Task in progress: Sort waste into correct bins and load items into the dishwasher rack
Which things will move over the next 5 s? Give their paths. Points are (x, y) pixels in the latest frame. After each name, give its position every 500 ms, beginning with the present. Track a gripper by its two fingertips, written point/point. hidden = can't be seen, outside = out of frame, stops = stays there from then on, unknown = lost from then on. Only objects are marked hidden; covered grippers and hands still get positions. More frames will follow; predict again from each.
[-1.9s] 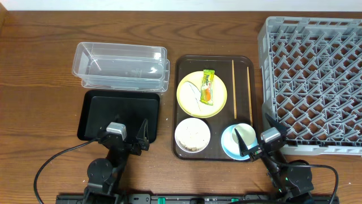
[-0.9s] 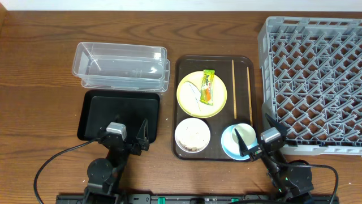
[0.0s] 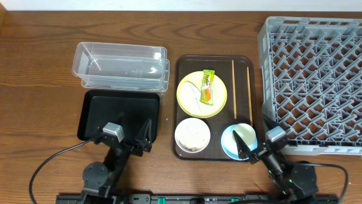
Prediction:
crumpled white napkin: (192, 95) (192, 95) (192, 95) hidden hidden hidden hidden hidden (148, 70) stops
green and orange snack wrapper: (208, 87) (208, 87) (208, 87) (208, 87) (208, 87) (208, 88) (208, 89) (208, 89) (208, 89) (201, 75) (179, 60)
left gripper: (122, 113)/(150, 119) (129, 111)/(152, 116) (164, 107)/(173, 119) (187, 105)/(195, 116) (190, 101)/(201, 108) (188, 96)/(196, 100) (176, 84)/(181, 86) (159, 72)/(166, 74) (189, 85)/(198, 89) (194, 78)/(202, 82) (171, 63)/(180, 66)
right gripper: (233, 130)/(263, 115) (239, 124)/(272, 111) (248, 129)/(257, 111) (256, 132)/(253, 112) (259, 134)/(257, 113) stops

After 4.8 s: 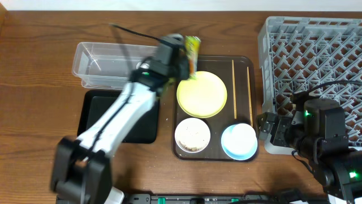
green and orange snack wrapper: (192, 57) (154, 66) (146, 68) stops
pale pink bowl: (192, 135) (192, 135) (192, 135) (192, 135) (192, 135) (192, 135) (190, 136) (174, 128) (155, 119) (144, 110) (142, 108)
leftover rice: (192, 138) (192, 138) (192, 138) (192, 138) (192, 138) hidden hidden hidden (133, 122) (131, 121) (129, 119)
left gripper: (184, 62)/(189, 65) (147, 63)/(163, 68) (168, 82)/(173, 98) (169, 100)/(169, 121) (186, 118)/(183, 136) (201, 135)/(207, 145) (204, 140)/(210, 144) (186, 128)/(189, 132) (163, 114)/(164, 118) (147, 103)/(147, 106) (142, 100)/(142, 103)
right gripper: (259, 135)/(257, 116) (259, 135)/(257, 116) (259, 136)/(257, 117) (255, 138)/(252, 119) (253, 137)/(248, 119) stops

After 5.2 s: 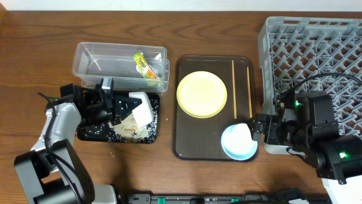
pale pink bowl: (141, 109) (147, 112) (153, 114) (168, 122) (185, 133) (199, 140) (198, 139) stops
white cup: (243, 136) (243, 136) (243, 136) (243, 136) (243, 136) (243, 136) (243, 136) (243, 136) (243, 137) (237, 132) (220, 115)
left gripper: (141, 100)/(141, 103) (148, 103)/(148, 106) (155, 105)/(155, 108) (169, 113)/(170, 116) (184, 121)/(187, 124) (198, 127)/(201, 131) (204, 125)/(207, 132) (210, 122)/(213, 132) (222, 128)/(226, 136) (224, 130)/(229, 133) (209, 111)/(210, 114)
right gripper: (253, 137)/(248, 119) (253, 138)/(248, 120) (253, 139)/(248, 121) (254, 139)/(249, 121) (255, 140)/(251, 121) (257, 139)/(254, 121) (262, 135)/(259, 118) (266, 131)/(264, 115) (271, 136)/(269, 118) (274, 142)/(272, 122) (269, 145)/(264, 122)

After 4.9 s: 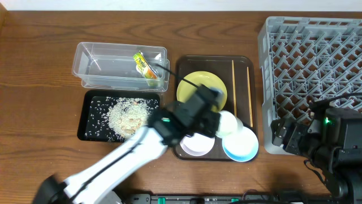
white cup: (228, 125) (210, 110) (203, 116) (201, 115) (228, 115) (282, 124) (293, 128) (289, 130) stops
left gripper: (215, 122)/(219, 125) (200, 104)/(200, 107) (193, 107)/(192, 111) (190, 107)/(190, 111) (195, 107)/(195, 112) (193, 104)/(192, 112) (192, 102)/(192, 109) (192, 101)/(192, 105) (168, 100)/(169, 105) (138, 101)/(149, 117) (135, 102)/(149, 108)
right gripper: (274, 143)/(271, 122) (248, 144)/(244, 117) (216, 138)/(217, 107) (204, 132)/(212, 104) (229, 130)/(240, 107) (277, 134)/(287, 114) (286, 130)/(289, 110) (281, 122)/(274, 101) (271, 133)/(256, 107) stops

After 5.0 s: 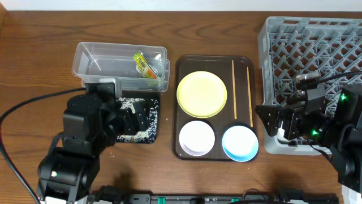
wooden chopstick: (234, 90) (234, 90) (234, 90) (234, 90) (234, 90) (234, 90) (234, 90) (234, 90) (241, 87) (259, 73) (280, 62)
left gripper: (135, 103)/(149, 108) (117, 102)/(143, 103) (119, 114)/(148, 121) (123, 113)/(151, 120) stops
right gripper: (270, 135)/(256, 108) (270, 135)/(256, 108) (270, 135)/(256, 108) (270, 135)/(256, 108) (270, 135)/(256, 108) (262, 131)/(248, 108) (235, 104)/(244, 100) (228, 98)/(240, 97) (238, 94)/(243, 93) (255, 85)/(260, 85) (276, 78)/(280, 78)

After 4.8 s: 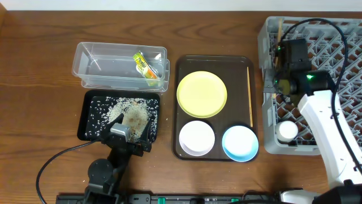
wooden chopstick: (278, 58) (283, 67) (275, 71) stops
wooden chopstick: (249, 97) (249, 97) (249, 97) (249, 97) (249, 97) (250, 91) (272, 66) (296, 58) hidden hidden (288, 75)
right gripper: (274, 77)/(278, 77) (280, 79)/(284, 79) (264, 84)/(275, 84) (246, 92)/(258, 92) (241, 99)/(252, 98) (248, 96)/(252, 96) (267, 83)/(271, 83) (287, 79)/(293, 80) (280, 80)/(290, 81) (280, 86)/(291, 88) (291, 83)/(302, 86)

